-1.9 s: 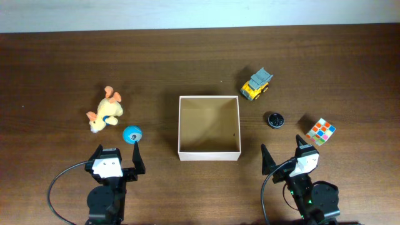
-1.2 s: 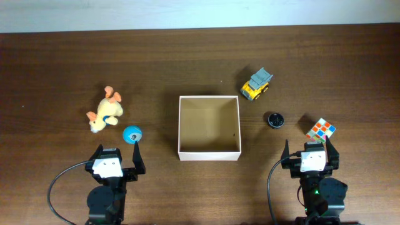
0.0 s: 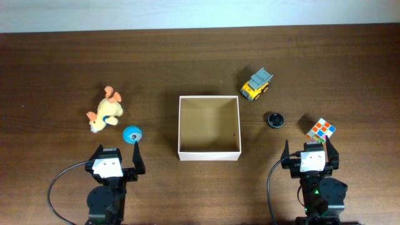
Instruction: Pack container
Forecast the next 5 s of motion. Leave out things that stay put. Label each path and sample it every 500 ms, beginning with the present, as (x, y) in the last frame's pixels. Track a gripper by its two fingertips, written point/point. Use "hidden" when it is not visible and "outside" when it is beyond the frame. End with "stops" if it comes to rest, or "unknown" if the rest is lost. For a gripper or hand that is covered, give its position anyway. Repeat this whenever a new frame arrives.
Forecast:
robot's right gripper: (288, 141)/(322, 138) (288, 141)/(323, 138) (289, 139)/(323, 137) (293, 140)/(328, 141) (298, 140)/(335, 141) (308, 120)/(339, 138) (303, 118)/(327, 139) (318, 116)/(336, 140) (310, 118)/(332, 138) (308, 118)/(330, 137) (309, 119)/(328, 135)

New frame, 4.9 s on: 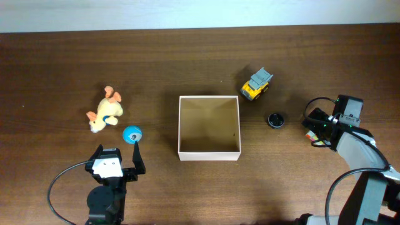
multicolored puzzle cube: (321, 131) (321, 131) (321, 131) (321, 131) (321, 131) (319, 132) (319, 124) (308, 111) (286, 105) (257, 108) (228, 111)
robot's right gripper: (309, 119)/(328, 136) (310, 118)/(329, 135) (313, 120)/(329, 137) (315, 122)/(327, 135) (316, 123)/(326, 134) (316, 123)/(326, 134) (316, 117)/(327, 128) (310, 101)/(321, 109) (271, 97)/(282, 99) (225, 107)/(238, 106) (220, 107)/(233, 107)

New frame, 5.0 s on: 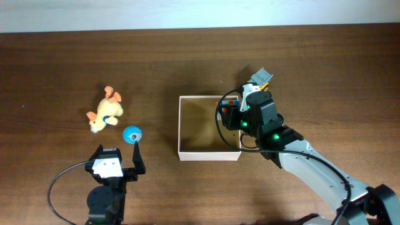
robot's right gripper: (220, 107)/(233, 107) (222, 105)/(235, 105) (221, 103)/(237, 103) (218, 107)/(236, 106) (202, 115)/(217, 108) (202, 117)/(212, 113) (203, 117)/(213, 113) (206, 116)/(216, 112) (206, 117)/(216, 112) (199, 117)/(213, 111) (211, 83)/(236, 76)

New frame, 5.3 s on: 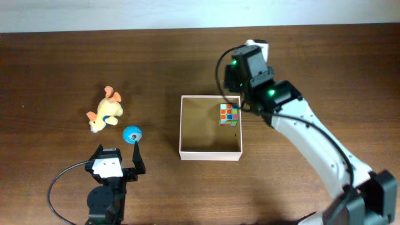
robot's right gripper: (234, 68)/(260, 71) (249, 65)/(270, 75) (248, 73)/(266, 85) (247, 73)/(265, 85) (247, 77)/(263, 88) (248, 79)/(262, 87) (250, 82)/(262, 87) stops

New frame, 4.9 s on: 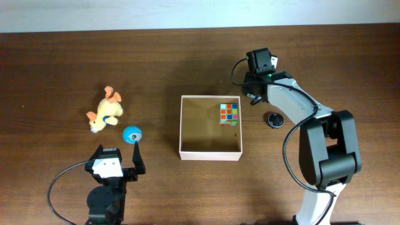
yellow and gray toy dump truck: (257, 83) (257, 74) (257, 65) (223, 95) (204, 109) (198, 114) (193, 117) (192, 118) (192, 120) stops
robot's right gripper: (252, 83)/(262, 86) (254, 77)/(266, 78) (250, 70)/(263, 70) (219, 95)/(232, 94) (202, 108)/(214, 108) (192, 117)/(204, 116) (189, 118)/(201, 117) (188, 121)/(200, 120) (185, 120)/(197, 120) (181, 120)/(199, 118) (181, 120)/(200, 116)

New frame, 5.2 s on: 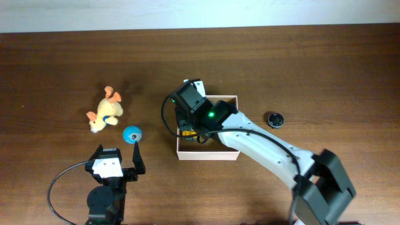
robot's right gripper: (181, 114)/(199, 110) (198, 110)/(213, 108) (200, 115)/(214, 113) (200, 118)/(214, 116) (199, 116)/(213, 114) (198, 116)/(214, 114) (201, 114)/(218, 112) (205, 114)/(216, 112) (207, 109)/(218, 108) (249, 84)/(270, 85) (261, 110)/(283, 114)

